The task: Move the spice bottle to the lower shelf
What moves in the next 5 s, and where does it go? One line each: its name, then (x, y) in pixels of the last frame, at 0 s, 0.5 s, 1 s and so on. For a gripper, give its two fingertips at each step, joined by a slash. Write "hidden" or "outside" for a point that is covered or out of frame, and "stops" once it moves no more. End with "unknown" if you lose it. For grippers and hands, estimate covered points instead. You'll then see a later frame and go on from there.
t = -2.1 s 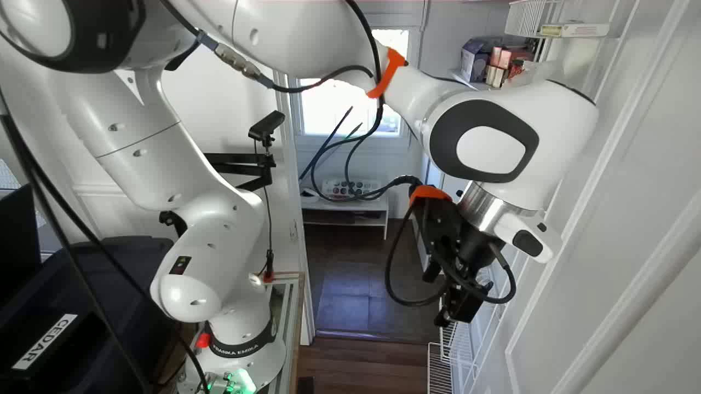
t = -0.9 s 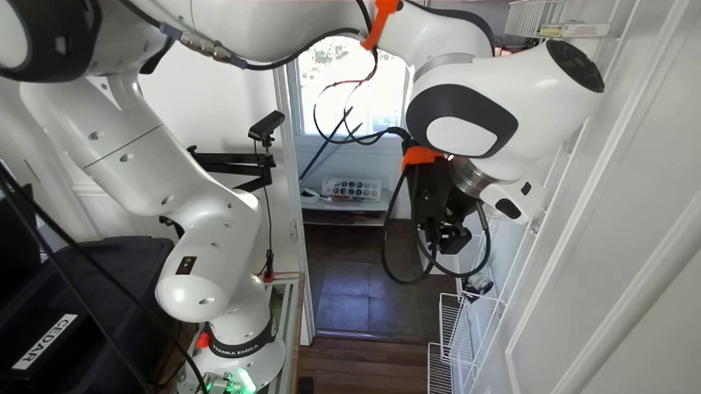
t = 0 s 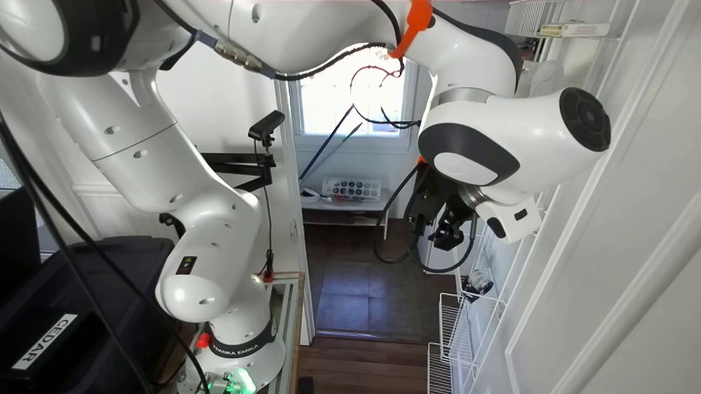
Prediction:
gripper: (433, 241)/(440, 203) (450, 234)/(470, 204) (453, 232)/(479, 207) (446, 230)/(479, 213) (450, 210)/(488, 204) (462, 188)/(503, 189) (465, 181)/(505, 185) (463, 178)/(501, 183) (470, 174)/(509, 180) (477, 177)/(517, 182) (478, 176)/(516, 182)

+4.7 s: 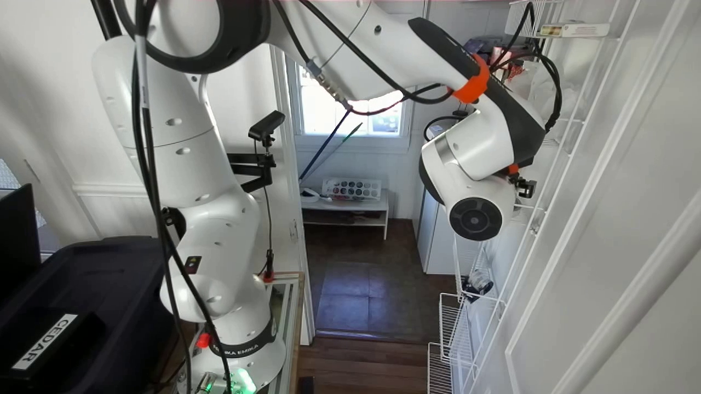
spice bottle: hidden hidden hidden hidden hidden hidden (461, 189) (459, 229) (455, 263) (450, 277) (447, 279)
gripper: (477, 177)/(517, 182) (482, 177)/(514, 181) (495, 179)/(515, 181) (492, 171)/(513, 172) (486, 164)/(507, 163) (475, 154)/(496, 153) (455, 177)/(474, 176) (451, 214)/(470, 213) (447, 250)/(466, 251) (444, 261)/(463, 262) (440, 267)/(458, 270)

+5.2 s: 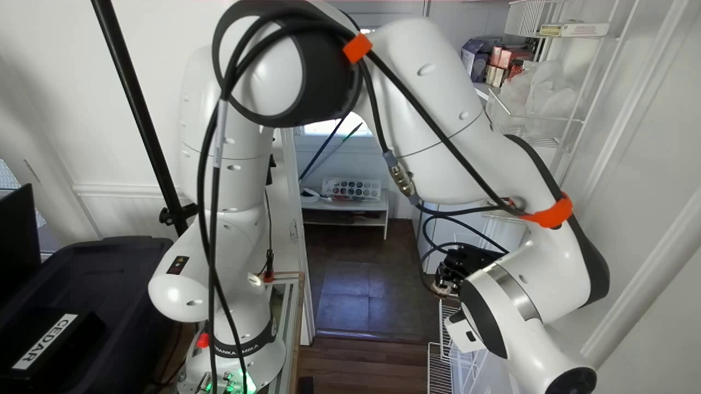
gripper: (439, 268)/(457, 272) (451, 268)/(468, 274) (459, 267)/(476, 275) (458, 265)/(475, 271) (460, 260)/(478, 266) (450, 254)/(466, 259) (455, 247)/(471, 253) (455, 245)/(471, 251) (460, 245)/(475, 250) (463, 248)/(478, 253) (462, 256)/(477, 261)

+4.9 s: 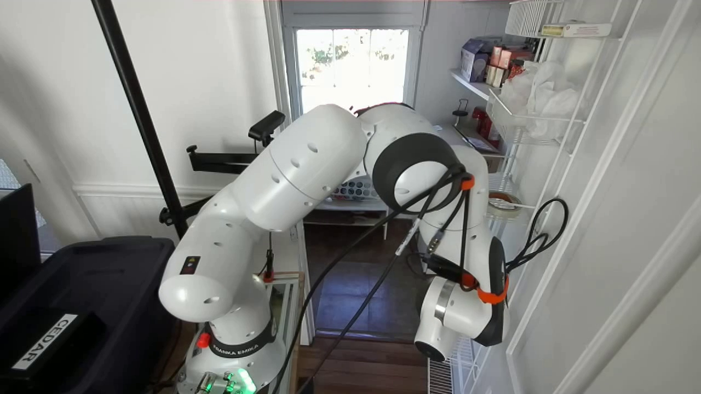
gripper: (462, 254)/(478, 260) (460, 259)/(476, 265) (456, 256)/(485, 268) (456, 250)/(485, 262) (460, 258)/(493, 268) (466, 275)/(502, 282) (481, 297)/(521, 298) (495, 307)/(537, 298) (506, 316)/(545, 298) (500, 326)/(533, 300) (505, 330)/(536, 298)

